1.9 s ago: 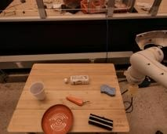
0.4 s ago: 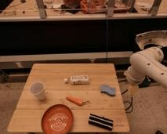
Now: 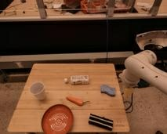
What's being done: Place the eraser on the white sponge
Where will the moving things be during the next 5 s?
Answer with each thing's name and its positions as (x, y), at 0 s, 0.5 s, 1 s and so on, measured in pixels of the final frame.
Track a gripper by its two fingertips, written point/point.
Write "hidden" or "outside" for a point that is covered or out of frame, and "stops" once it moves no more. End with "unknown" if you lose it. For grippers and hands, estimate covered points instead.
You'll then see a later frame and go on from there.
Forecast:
robot's right gripper: (124, 98)/(118, 80) (122, 101)/(115, 83) (121, 105)/(112, 87) (121, 109)/(110, 91) (119, 112)/(107, 95) (117, 115)/(104, 98) (116, 118)/(103, 101) (114, 122)/(99, 106) (112, 125)/(97, 109) (111, 125)/(96, 110) (111, 126)/(95, 111)

